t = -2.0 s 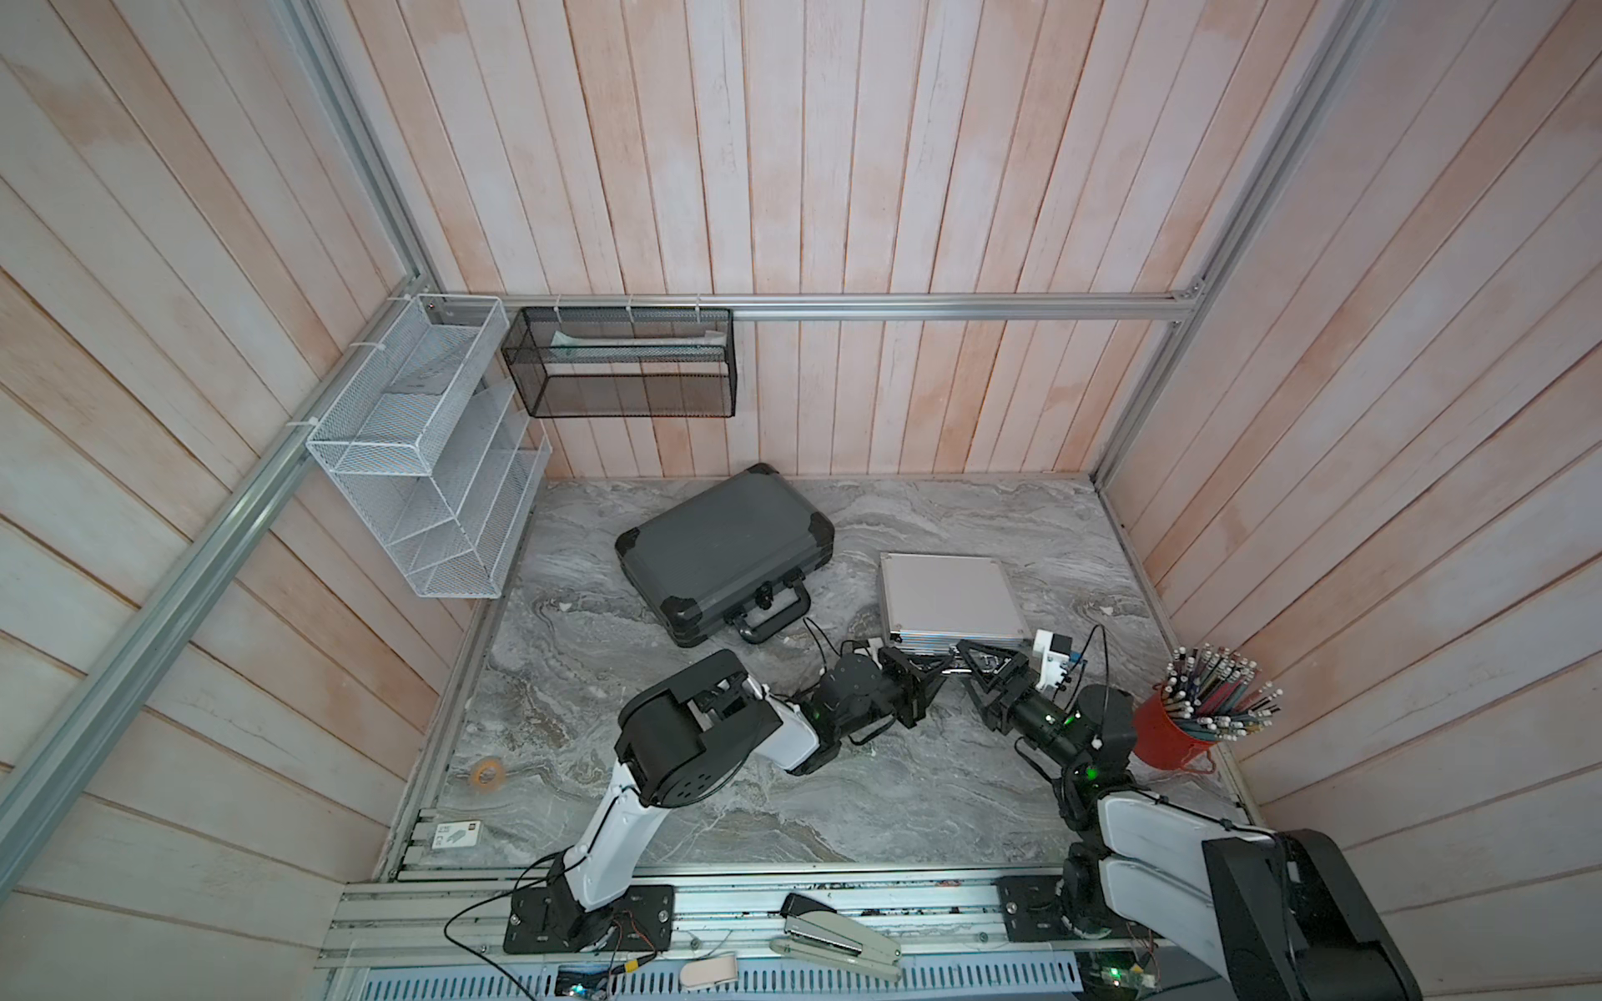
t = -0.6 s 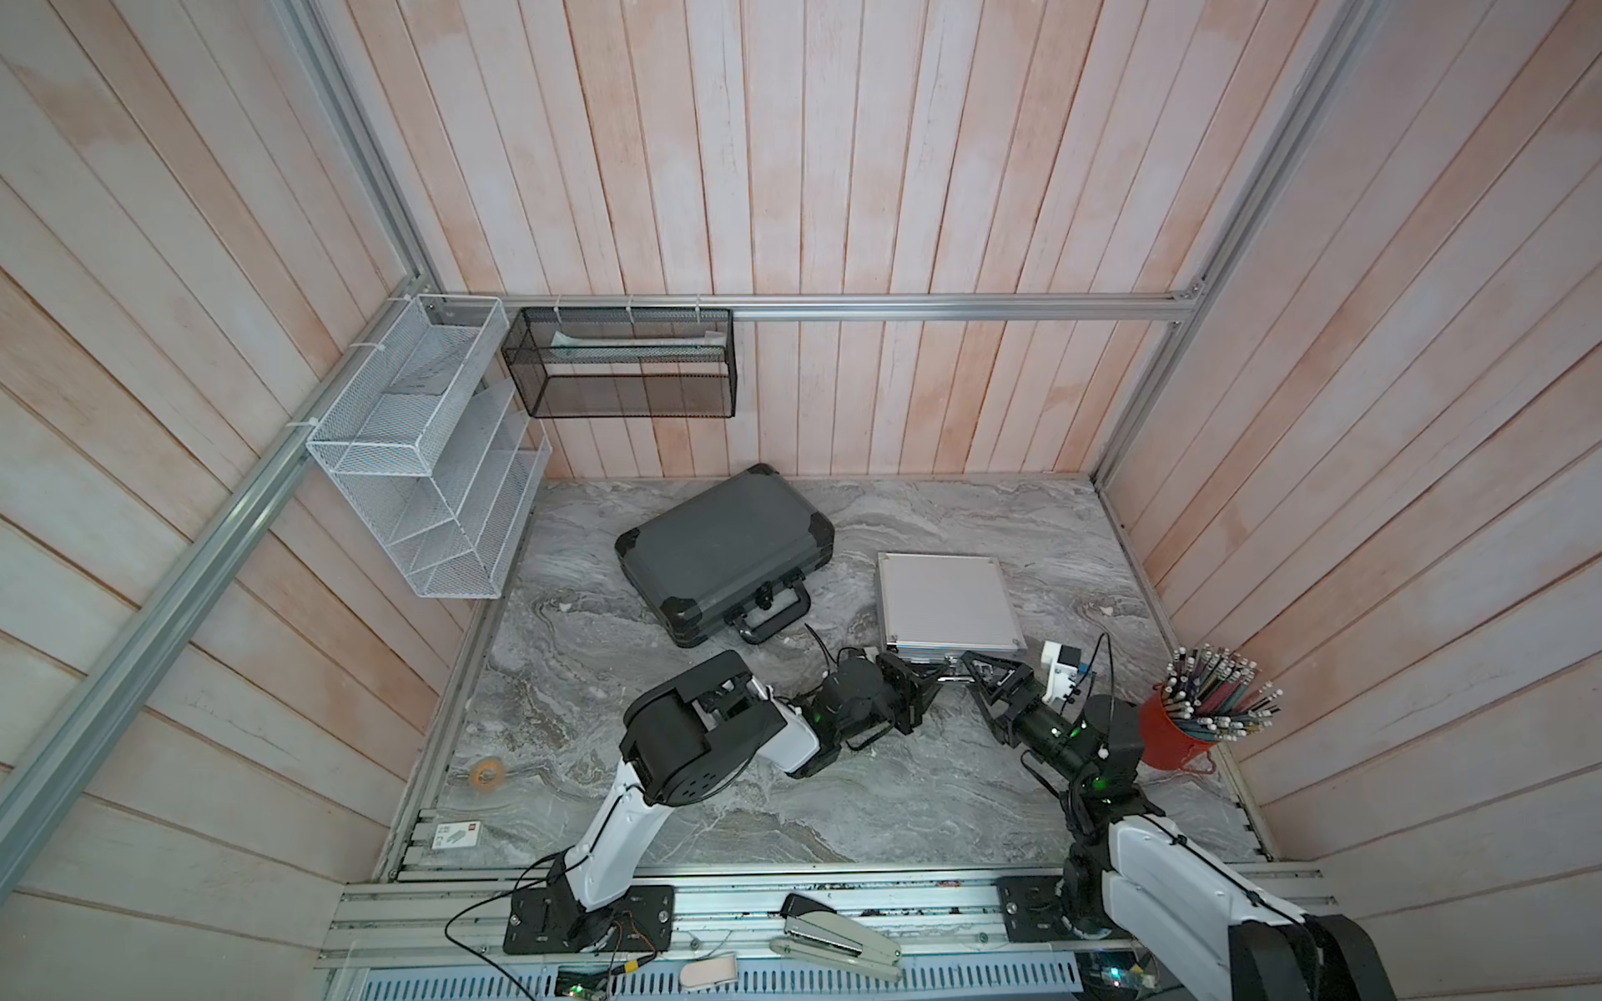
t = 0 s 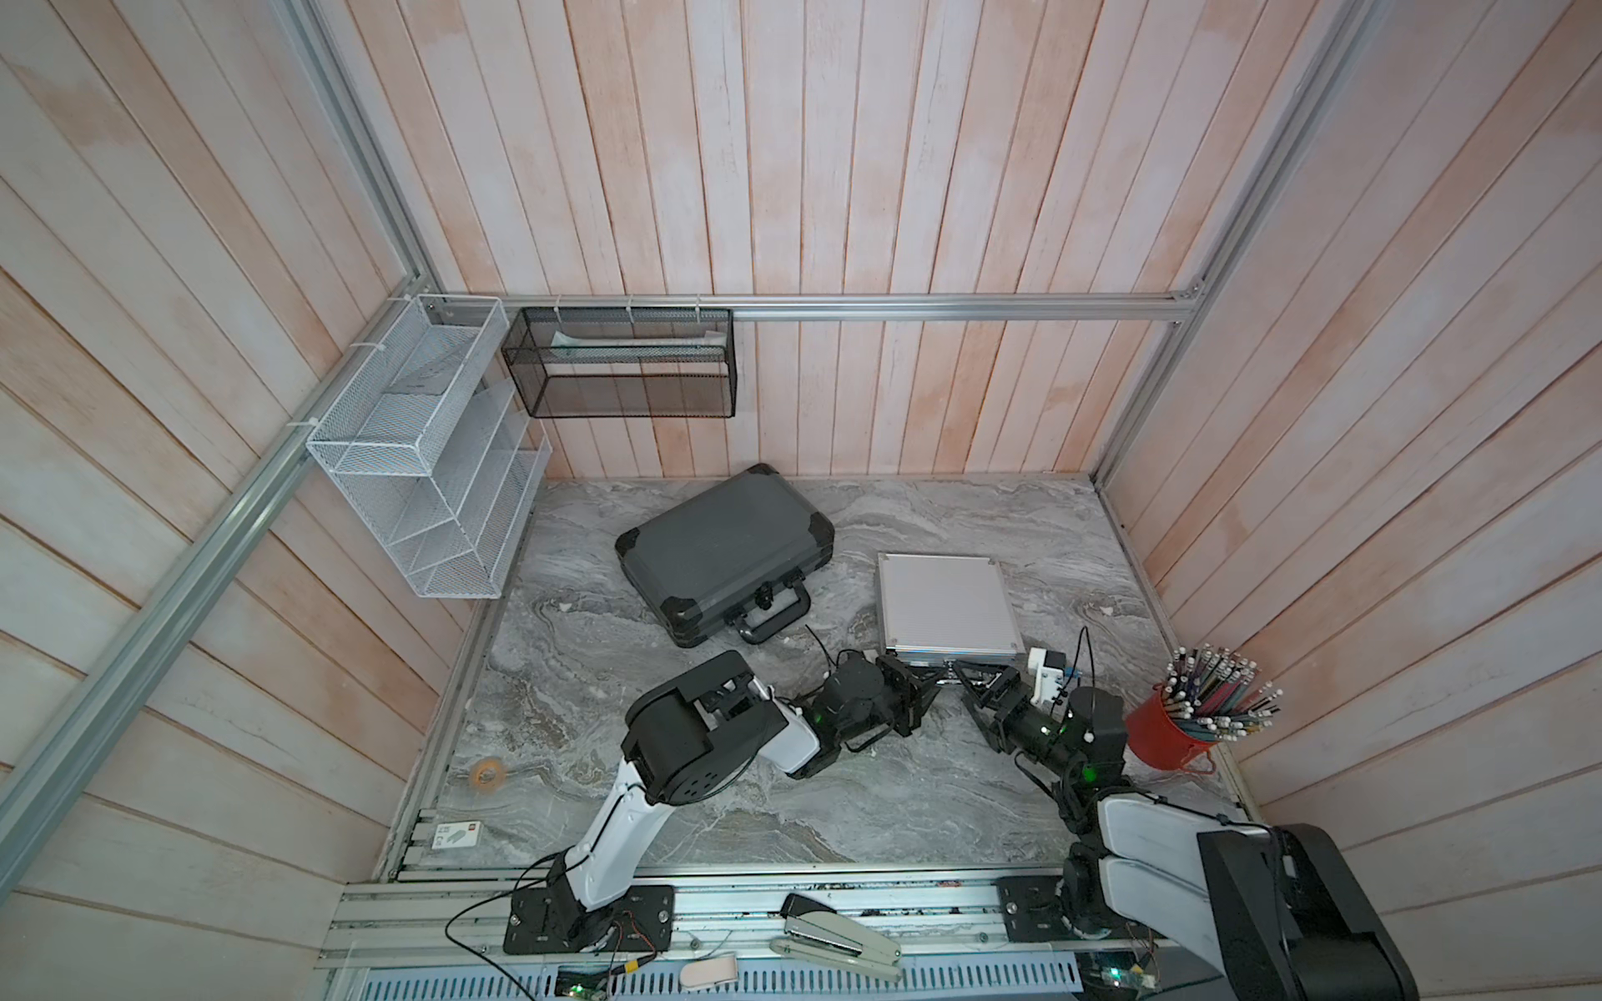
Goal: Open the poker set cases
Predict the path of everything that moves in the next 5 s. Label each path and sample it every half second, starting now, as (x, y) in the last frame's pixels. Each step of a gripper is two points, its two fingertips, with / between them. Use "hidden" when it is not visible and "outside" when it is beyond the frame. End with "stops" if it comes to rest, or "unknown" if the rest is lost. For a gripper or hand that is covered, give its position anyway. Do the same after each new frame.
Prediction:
robot's left gripper: (944, 675)/(944, 668) (943, 677)/(943, 670) (942, 678)/(942, 671) (941, 679)/(941, 672) (941, 677)/(941, 670) (940, 671)/(940, 664) (938, 677)/(937, 670) (929, 685)/(930, 678) (927, 690)/(928, 684) (925, 700)/(927, 680) (913, 715)/(919, 686)

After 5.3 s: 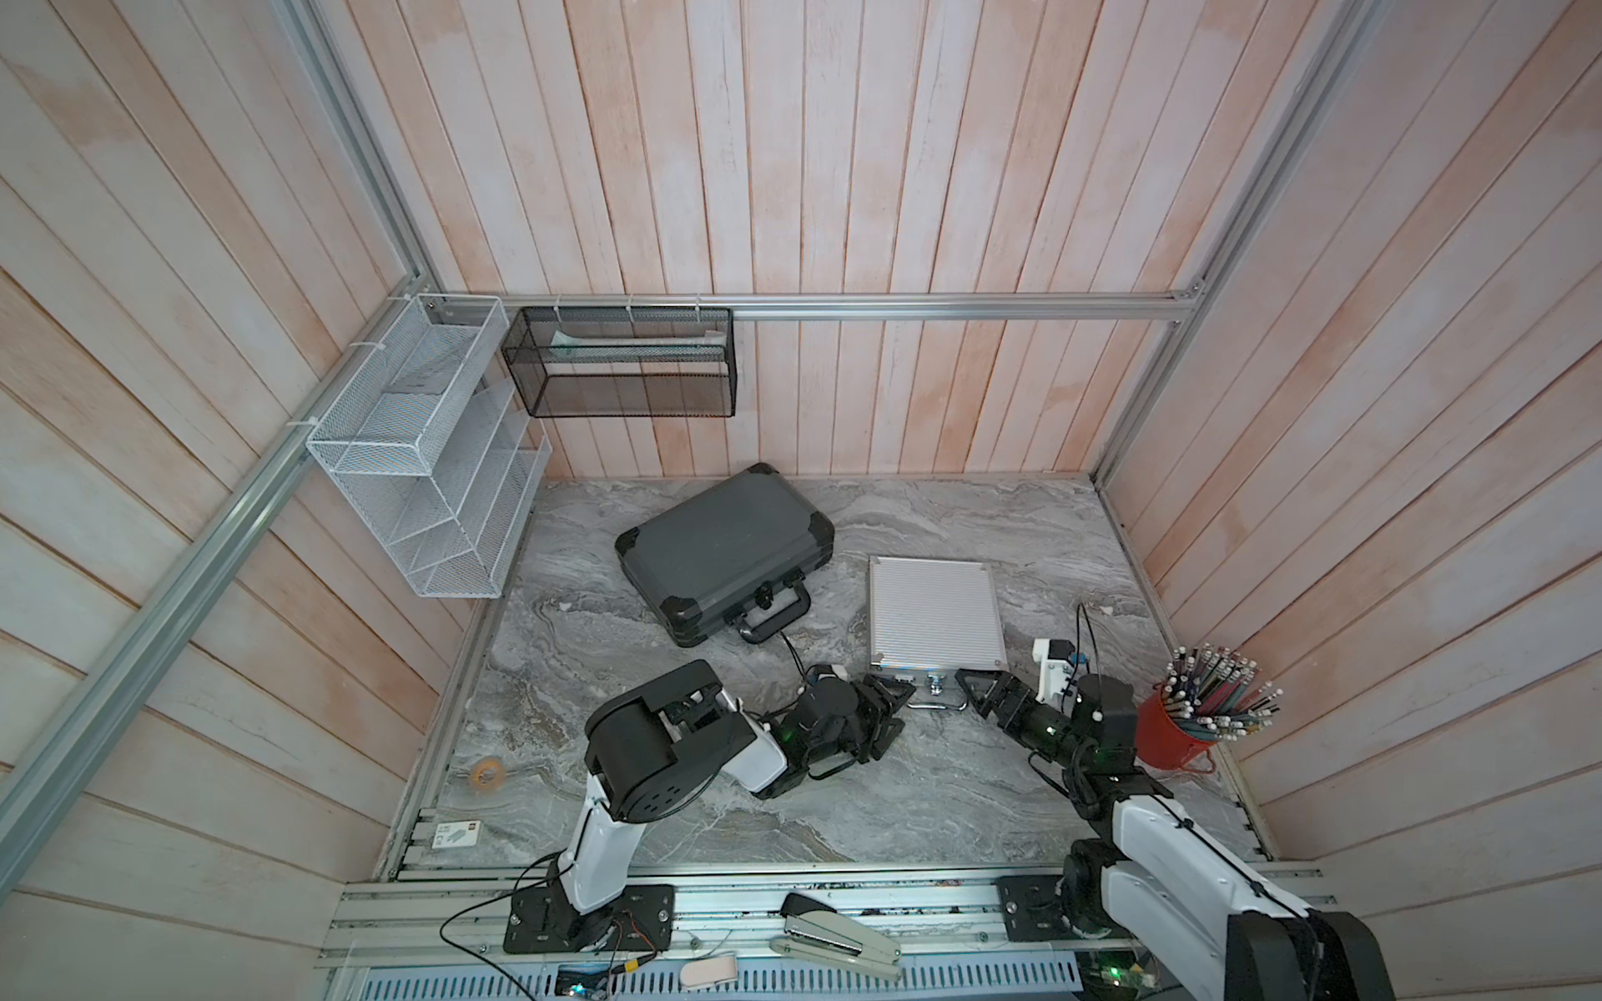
robot's left gripper: (902, 721)/(913, 689) (863, 704)/(886, 662) (835, 671)/(872, 638) (848, 657)/(889, 637) (861, 652)/(895, 638) (864, 650)/(897, 636) (866, 650)/(898, 635) (856, 654)/(897, 638) (851, 642)/(898, 633) (856, 642)/(901, 639) (864, 655)/(907, 652)
robot's right gripper: (959, 673)/(986, 695) (932, 675)/(966, 689) (927, 676)/(962, 687) (914, 676)/(950, 685) (907, 679)/(944, 685) (901, 682)/(942, 685) (898, 684)/(940, 682) (954, 652)/(1000, 663) (991, 659)/(1030, 682) (982, 651)/(1014, 671) (975, 653)/(1003, 671)

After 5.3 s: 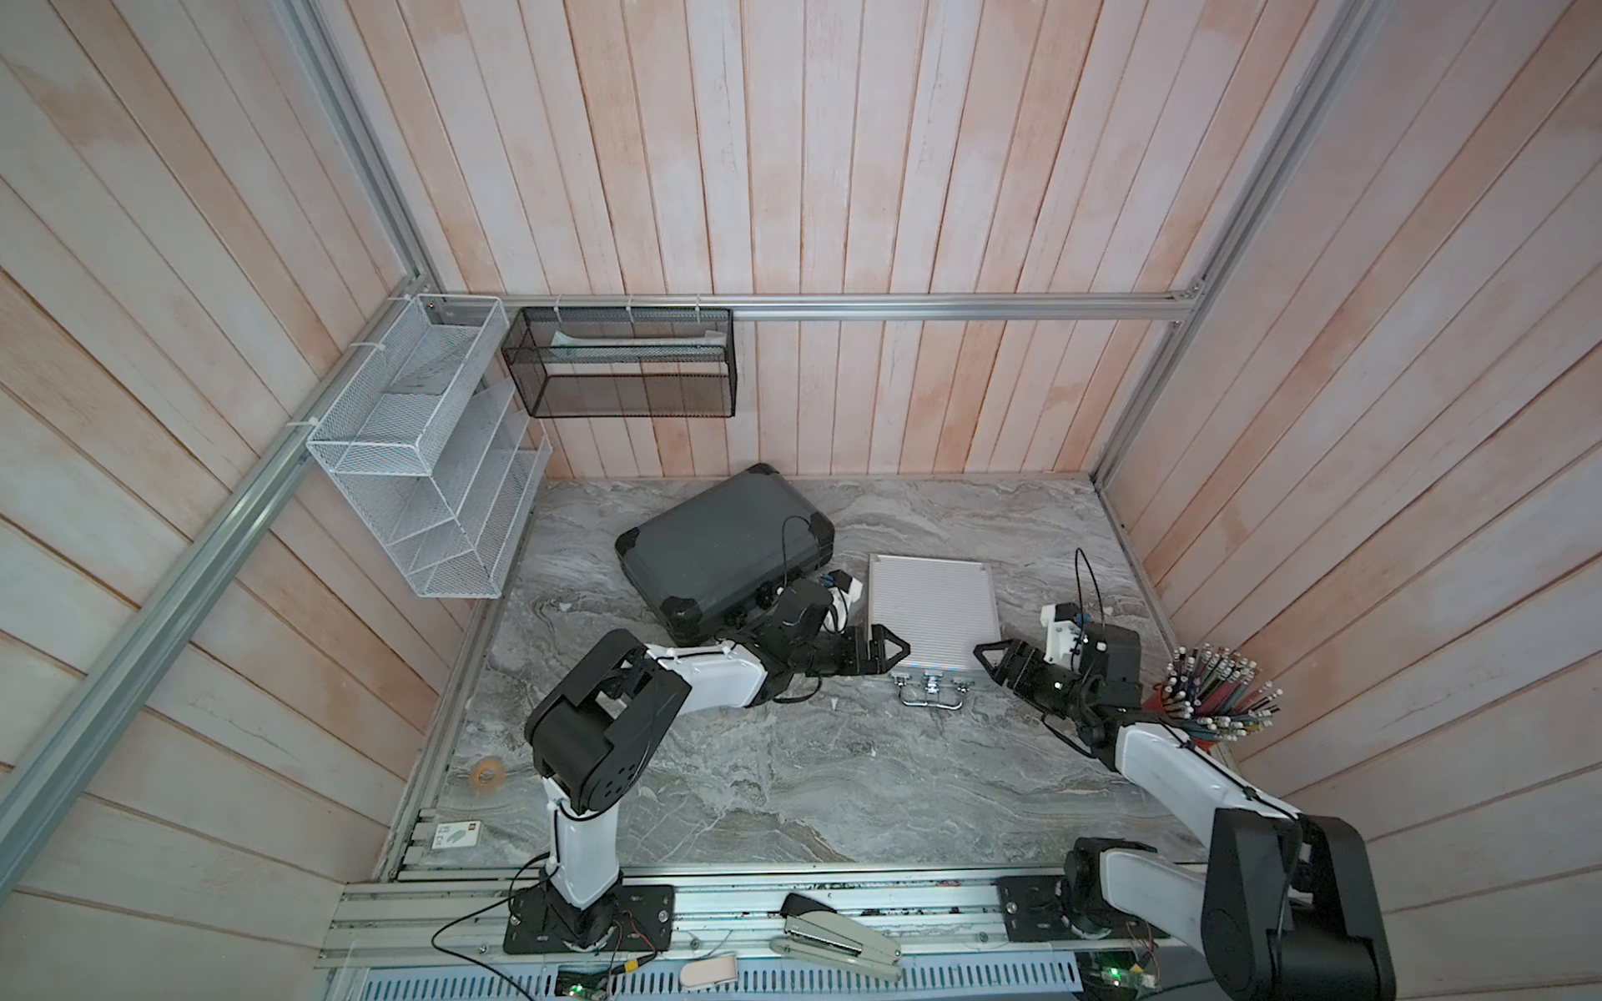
robot's left gripper: (867, 655)/(910, 651) (875, 652)/(913, 643) (879, 651)/(913, 640) (868, 651)/(906, 638) (867, 657)/(906, 642) (873, 657)/(911, 642) (875, 649)/(910, 629) (887, 637)/(916, 615) (883, 640)/(912, 619) (858, 630)/(896, 618) (830, 658)/(873, 654)
robot's right gripper: (976, 649)/(1002, 667) (981, 644)/(1010, 666) (990, 643)/(1026, 670) (987, 649)/(1020, 674) (984, 653)/(1012, 674) (984, 649)/(1007, 670) (985, 642)/(1010, 665) (982, 642)/(1010, 670) (982, 635)/(1005, 664) (985, 624)/(1005, 654) (989, 599)/(1008, 627)

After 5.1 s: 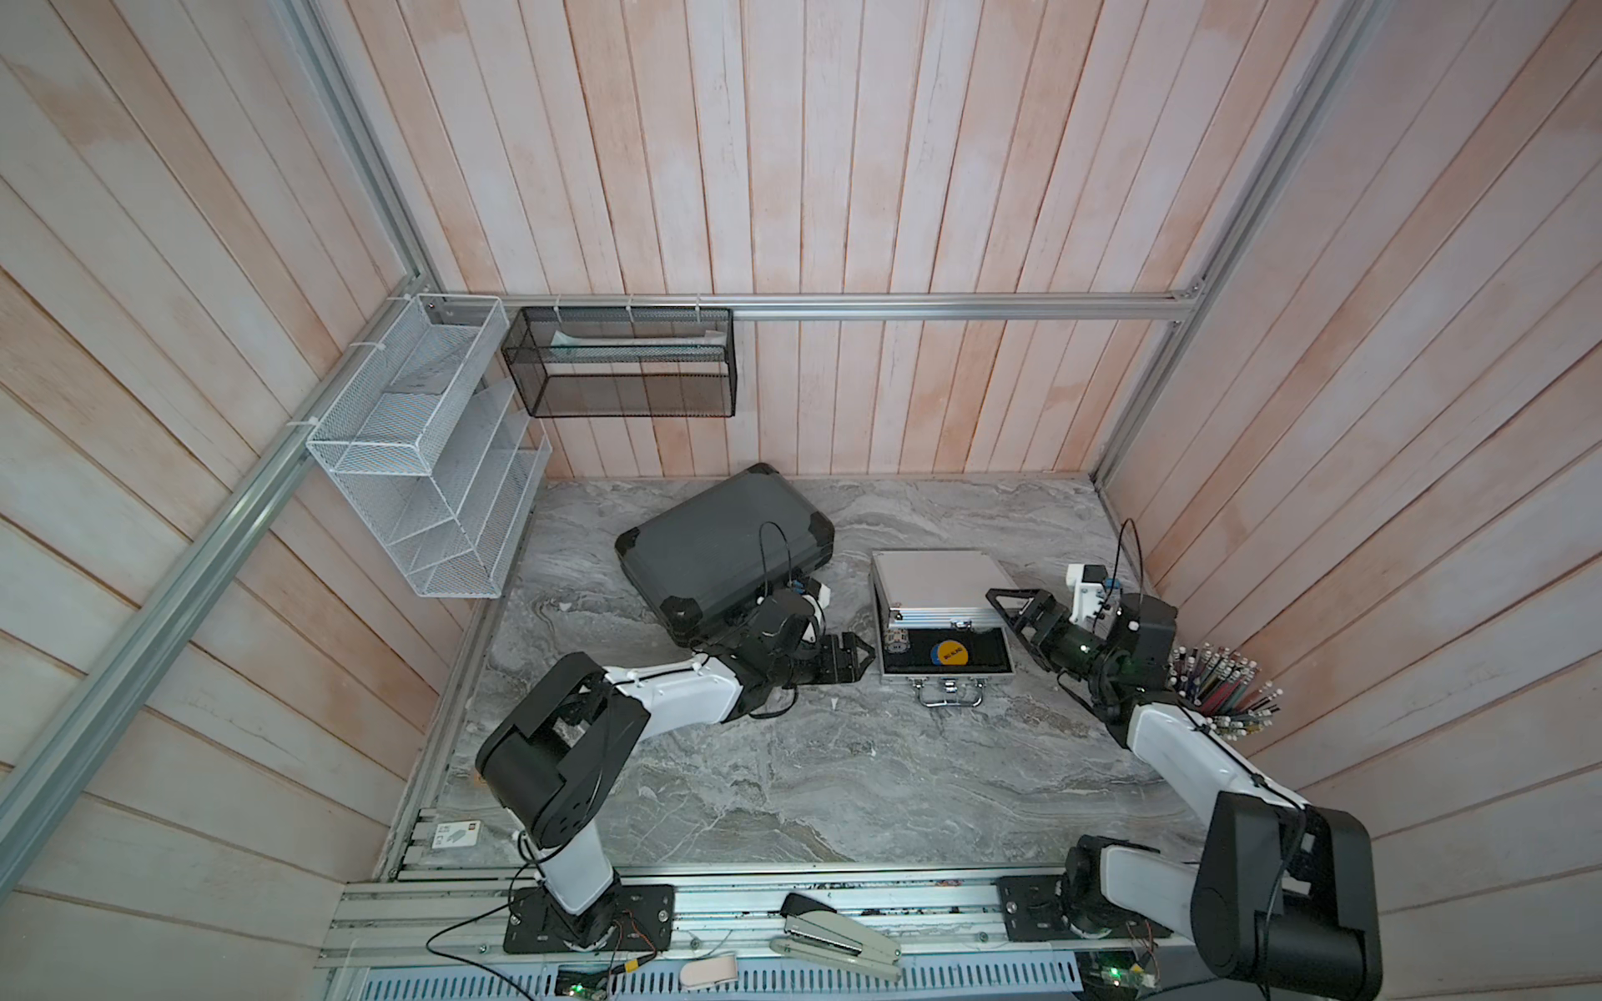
small silver poker case: (941, 616) (941, 615) (941, 608) (942, 596) (944, 584) (948, 574) (959, 568) (979, 564) (998, 563) stops
robot's left gripper: (832, 658)/(874, 655) (855, 647)/(888, 647) (863, 648)/(885, 650) (872, 650)/(890, 653) (877, 649)/(888, 651) (876, 648)/(887, 650) (884, 643)/(894, 645) (911, 637)/(923, 638) (929, 640)/(945, 642) (920, 642)/(957, 644) (895, 630)/(945, 633)
robot's right gripper: (989, 593)/(1009, 621) (981, 563)/(1001, 589) (976, 533)/(998, 560) (973, 511)/(996, 538) (970, 491)/(992, 519) (969, 472)/(991, 503) (980, 468)/(1002, 499) (1017, 468)/(1038, 501) (1040, 469)/(1061, 503) stops

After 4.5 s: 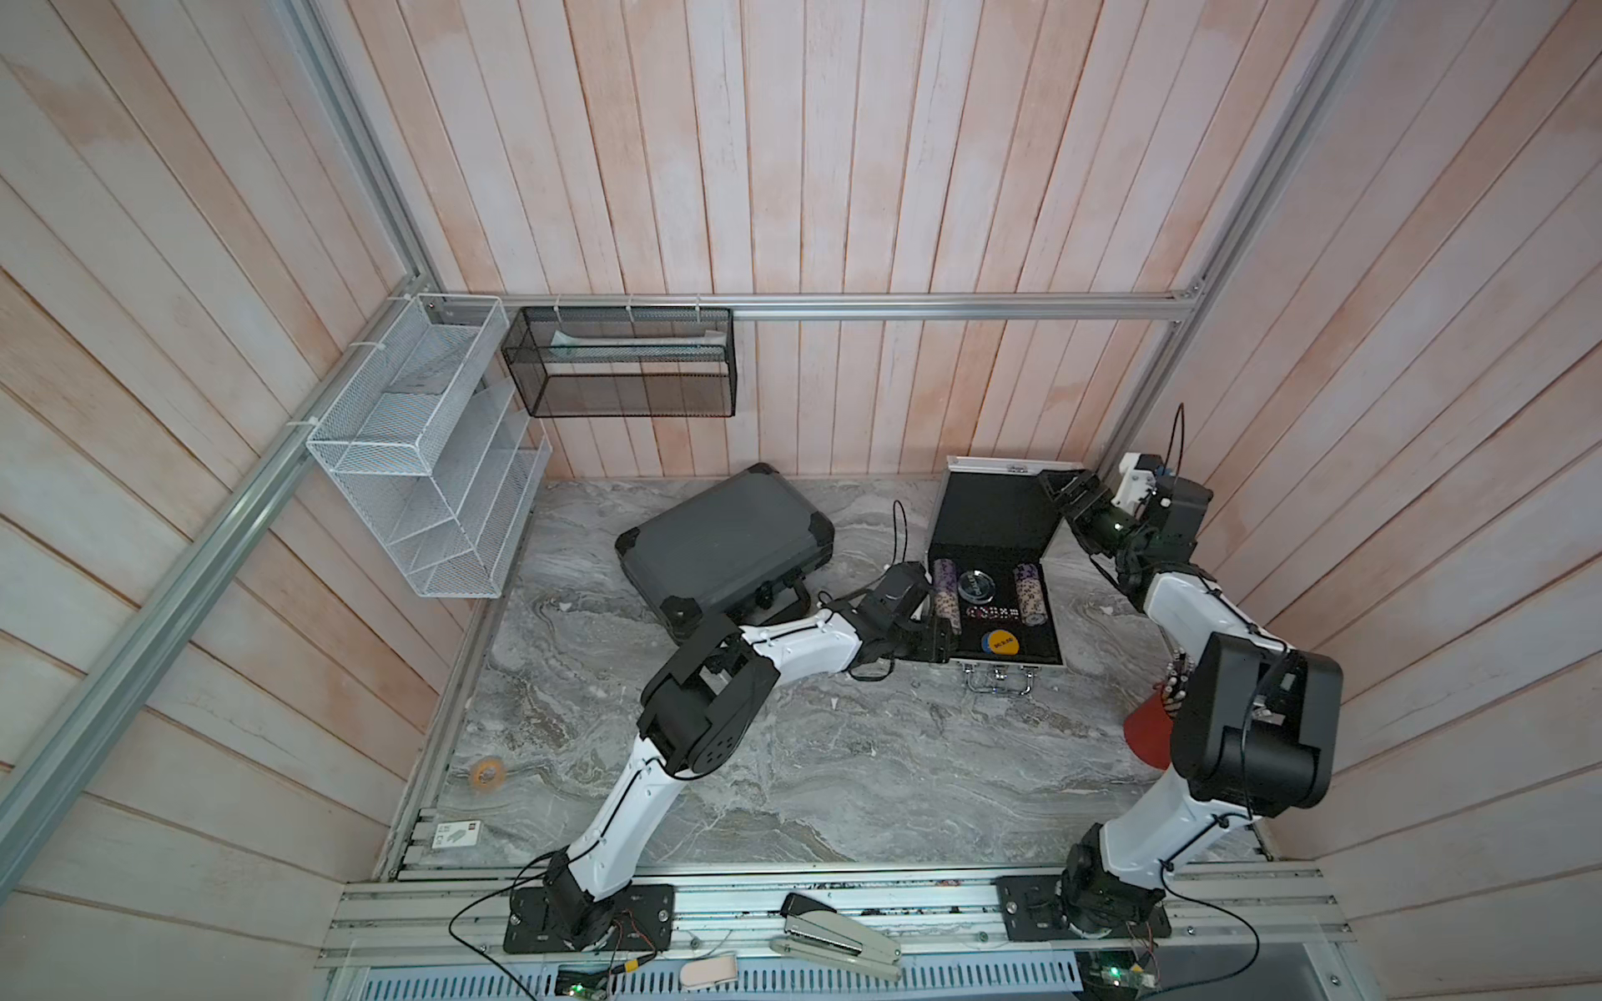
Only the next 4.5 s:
robot's left gripper: (918, 642)/(956, 644) (892, 629)/(944, 631) (826, 617)/(885, 616) (716, 613)/(774, 594) (641, 629)/(693, 596) (626, 628)/(671, 592) (635, 623)/(678, 590) (657, 608)/(692, 584) stops
robot's right gripper: (1040, 474)/(1062, 507) (1044, 481)/(1066, 512) (958, 497)/(986, 518) (851, 510)/(884, 521) (815, 503)/(850, 513) (806, 497)/(839, 505) (795, 512)/(823, 519) stops

